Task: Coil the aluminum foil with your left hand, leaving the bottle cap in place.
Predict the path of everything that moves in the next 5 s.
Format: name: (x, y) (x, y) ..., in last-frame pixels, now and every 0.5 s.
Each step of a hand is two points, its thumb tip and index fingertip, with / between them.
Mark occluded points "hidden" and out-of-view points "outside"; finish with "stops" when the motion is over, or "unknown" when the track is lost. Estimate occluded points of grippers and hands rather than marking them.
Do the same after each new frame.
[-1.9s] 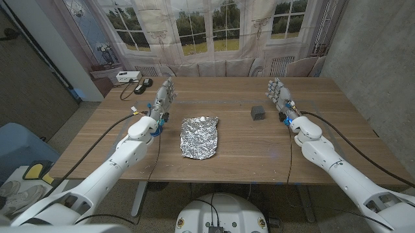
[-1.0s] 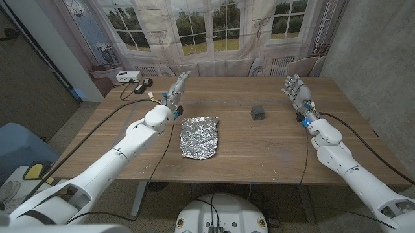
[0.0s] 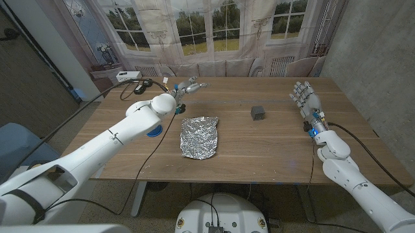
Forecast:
left robot hand: (198, 87)/(207, 85) (202, 89)/(213, 91) (203, 92)/(215, 97) (203, 97)/(213, 105) (203, 102)/(212, 110) (202, 106)/(211, 112) (202, 110)/(211, 115) (203, 115)/(212, 117) (203, 118)/(213, 119) (205, 122)/(214, 121) (206, 124)/(214, 121)
right robot hand: (290, 95)/(306, 82) (293, 97)/(309, 84) (294, 98)/(311, 86) (294, 99)/(312, 88) (294, 101)/(313, 90) (295, 102)/(314, 91) stops

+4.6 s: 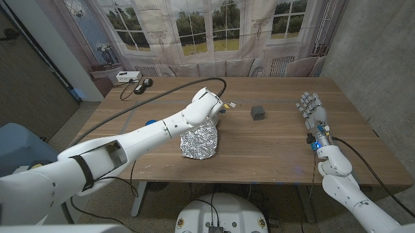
crinkled aluminum foil sheet: (199, 137) (203, 139) (207, 142) (211, 139) (215, 134) (222, 127) (231, 119) (240, 110) (248, 103) (255, 99) (257, 97)
left robot hand: (206, 123)/(214, 121) (207, 124)/(214, 121) (208, 126)/(215, 122) (210, 123)/(216, 119) (213, 118)/(219, 113) (218, 112)/(224, 106) (225, 104)/(231, 98) (231, 96)/(238, 89) (238, 88)/(245, 82) (244, 83)/(250, 77) (246, 82)/(252, 76)
right robot hand: (296, 104)/(314, 93) (296, 104)/(314, 93) (295, 105)/(313, 93) (295, 104)/(313, 93) (296, 103)/(313, 92) (297, 102)/(314, 91) (299, 101)/(315, 90) (301, 100)/(317, 88) (303, 100)/(319, 88) (304, 100)/(320, 88) (306, 100)/(322, 89)

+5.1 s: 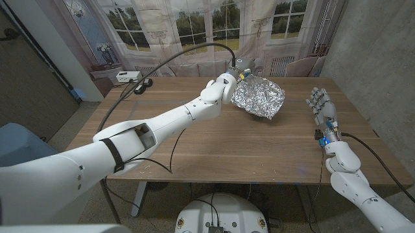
crinkled aluminum foil sheet: (257, 97) (260, 100) (264, 103) (264, 105) (260, 105) stops
left robot hand: (246, 82)/(252, 76) (249, 83)/(254, 78) (252, 85)/(257, 81) (253, 87)/(259, 84) (250, 88)/(257, 85) (250, 91)/(257, 85) (259, 90)/(262, 80) (275, 86)/(270, 72) (268, 95)/(268, 76) (270, 100)/(265, 83) (261, 103)/(265, 90)

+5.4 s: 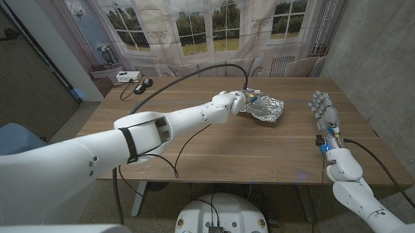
left robot hand: (255, 108)/(265, 98) (250, 115)/(263, 107) (251, 119)/(263, 109) (252, 121)/(262, 111) (253, 120)/(262, 108) (258, 115)/(264, 101) (264, 109)/(266, 94) (267, 92)/(267, 82) (269, 91)/(268, 83) (270, 94)/(268, 88) (264, 106)/(265, 96)

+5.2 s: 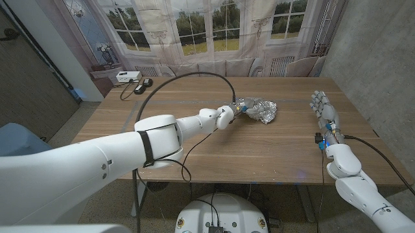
left robot hand: (259, 113)/(263, 100) (263, 118)/(261, 102) (260, 120)/(259, 107) (259, 122)/(259, 110) (259, 122)/(259, 111) (260, 121)/(259, 109) (264, 119)/(261, 106) (268, 117)/(263, 103) (270, 117)/(264, 102) (268, 118)/(266, 102) (263, 115)/(268, 103)

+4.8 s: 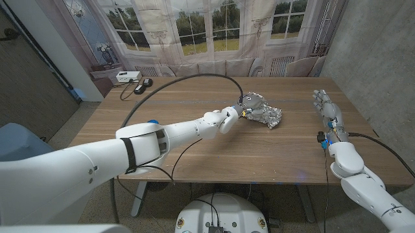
left robot hand: (265, 121)/(267, 104) (265, 110)/(269, 100) (270, 106)/(269, 94) (266, 104)/(266, 90) (258, 100)/(263, 83) (253, 108)/(260, 98) (250, 113)/(259, 101) (251, 114)/(259, 102) (250, 115)/(260, 106) stops

